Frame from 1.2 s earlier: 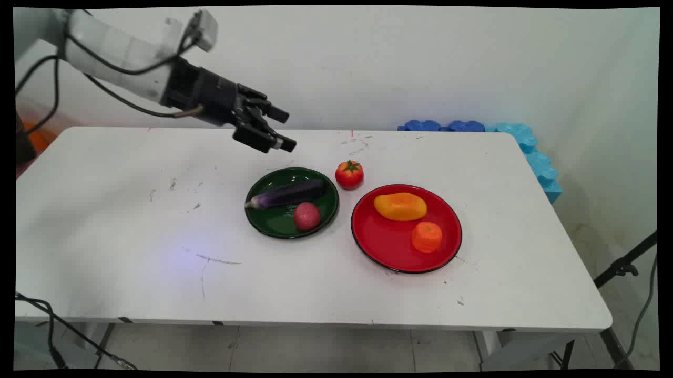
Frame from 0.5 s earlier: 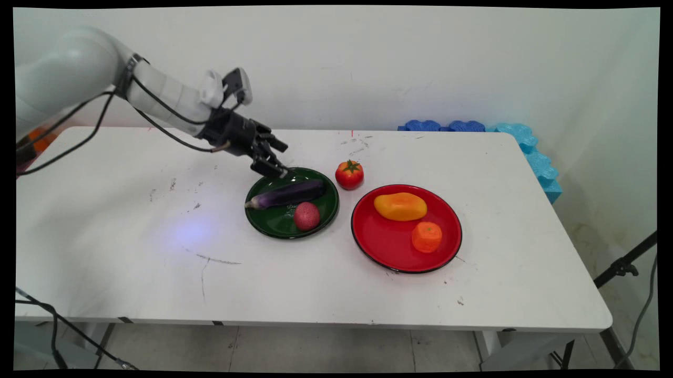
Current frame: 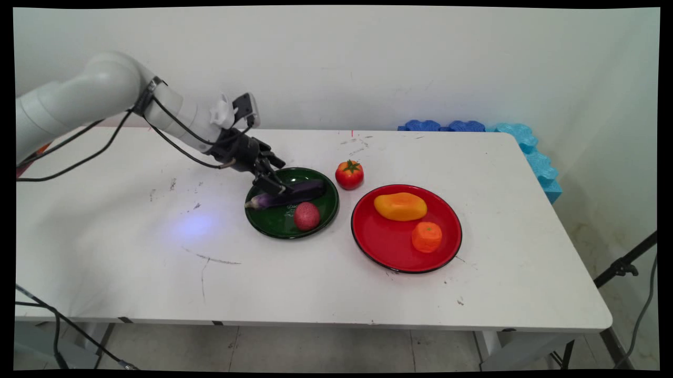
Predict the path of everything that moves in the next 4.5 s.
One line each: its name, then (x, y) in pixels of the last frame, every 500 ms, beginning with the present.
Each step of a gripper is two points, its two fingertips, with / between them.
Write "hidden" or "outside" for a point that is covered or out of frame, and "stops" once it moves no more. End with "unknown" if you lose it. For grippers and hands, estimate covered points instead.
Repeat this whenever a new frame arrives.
purple eggplant: (287, 194) (287, 194) (291, 188) (296, 183) (310, 193) (324, 203) (330, 228) (329, 264) (334, 279) (336, 287)
black robot gripper: (284, 165)/(283, 191) (288, 178)/(285, 200) (291, 175)/(289, 194) (295, 173)/(294, 188) (311, 182)/(306, 197) (326, 191)/(317, 207) (334, 217)/(321, 233) (334, 253)/(321, 269) (341, 264)/(326, 284) (347, 263)/(326, 295)

